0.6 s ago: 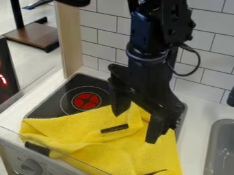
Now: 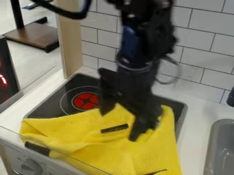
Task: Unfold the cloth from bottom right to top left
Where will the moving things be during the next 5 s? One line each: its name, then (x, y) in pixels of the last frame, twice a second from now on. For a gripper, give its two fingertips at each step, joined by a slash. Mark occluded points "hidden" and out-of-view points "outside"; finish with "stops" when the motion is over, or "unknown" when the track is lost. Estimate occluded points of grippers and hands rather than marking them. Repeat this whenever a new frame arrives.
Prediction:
yellow cloth: (112, 138) (112, 138) (112, 138) (112, 138) (112, 138) (112, 137) (108, 131) (103, 127) (101, 125) stops
black robot gripper: (103, 115)/(132, 140) (103, 120)/(125, 141) (104, 126)/(118, 141) (104, 132)/(111, 141) (102, 127)/(106, 133) (99, 119)/(101, 122) (81, 94)/(83, 96) (67, 85)/(69, 88) (59, 84)/(65, 89) (53, 81)/(68, 90) (50, 75)/(71, 87)

